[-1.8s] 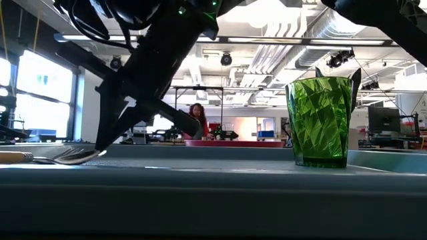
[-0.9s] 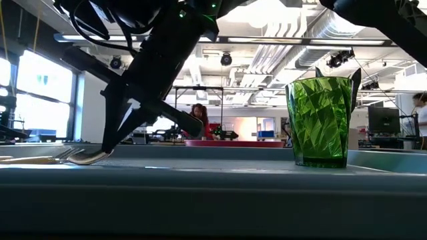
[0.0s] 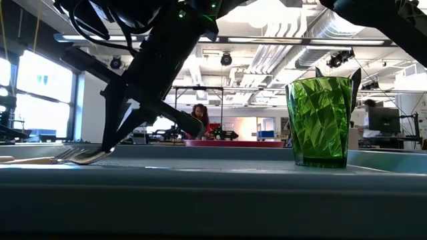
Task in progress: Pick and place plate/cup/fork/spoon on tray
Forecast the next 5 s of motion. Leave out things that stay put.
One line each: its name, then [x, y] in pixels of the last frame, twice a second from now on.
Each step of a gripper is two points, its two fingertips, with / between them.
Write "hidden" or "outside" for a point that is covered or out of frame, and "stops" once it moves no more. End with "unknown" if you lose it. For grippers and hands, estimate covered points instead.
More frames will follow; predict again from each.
robot's right gripper: [106, 149]/[106, 149] [104, 146]/[104, 146] [75, 127]/[75, 127] [161, 94]/[161, 94] [189, 92]/[189, 92] [202, 104]/[202, 104] [208, 107]/[208, 107] [198, 109]/[204, 112] [200, 135]/[206, 136] [208, 149]/[213, 148] [212, 150]/[212, 150]

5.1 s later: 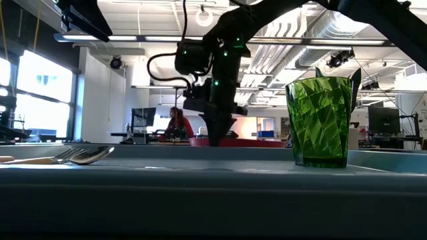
red plate: [238, 144] [223, 120] [197, 84] [175, 58] [161, 51] [171, 63] [185, 85] [198, 107] [209, 128] [208, 145] [208, 145]
robot's left gripper: [110, 41]/[112, 36] [110, 41]/[113, 36] [110, 42]/[114, 36] [110, 42]/[113, 37] [109, 42]/[114, 36] [109, 42]/[114, 36] [109, 42]/[114, 36] [109, 42]/[114, 36] [109, 42]/[113, 36] [107, 40]/[108, 32] [92, 26]/[84, 14]
robot's right gripper: [212, 149]/[212, 149] [195, 108]/[195, 108] [172, 62]/[172, 62] outside [195, 12]/[195, 12] [233, 56]/[233, 56] [275, 117]/[275, 117] [265, 145]/[265, 145] [260, 151]/[252, 147] [216, 91]/[211, 94] [171, 75]/[181, 81]

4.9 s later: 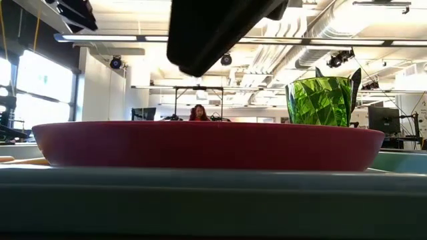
robot's left gripper: [96, 30]/[90, 19] [75, 15]/outside outside outside [53, 56]/[33, 43] [45, 103]/[28, 99] [41, 132]/[25, 133] [40, 144]/[24, 147] [52, 145]/[37, 149] [55, 146]/[37, 149] [53, 151]/[32, 156]
robot's right gripper: [179, 70]/[186, 76] [133, 55]/[144, 62] [150, 8]/[158, 14] outside outside stops

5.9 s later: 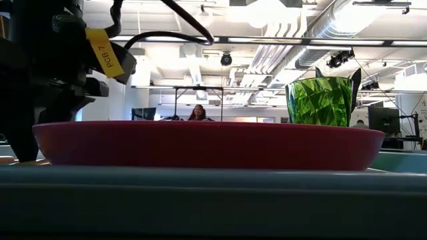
robot's left gripper: [52, 158]/[31, 164] [34, 119]/[14, 118] [87, 34]/[78, 20] [104, 20]/[97, 8] [93, 55]/[85, 45] [96, 59]/[90, 53] [111, 50]/[111, 50] [114, 50]/[114, 50] [115, 52]/[115, 52] stops
robot's right gripper: outside outside outside outside outside outside outside outside outside outside [323, 2]/[323, 2]

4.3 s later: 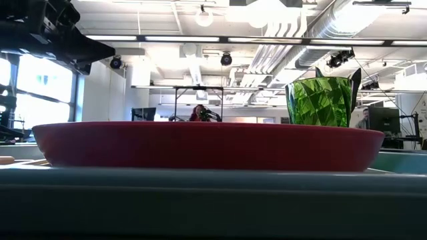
robot's right gripper: outside outside [327, 8]/[327, 8] [329, 42]/[329, 42] [330, 58]/[330, 58] [329, 71]/[329, 71] [325, 78]/[325, 78] [319, 77]/[319, 78] [320, 82]/[320, 82] stops

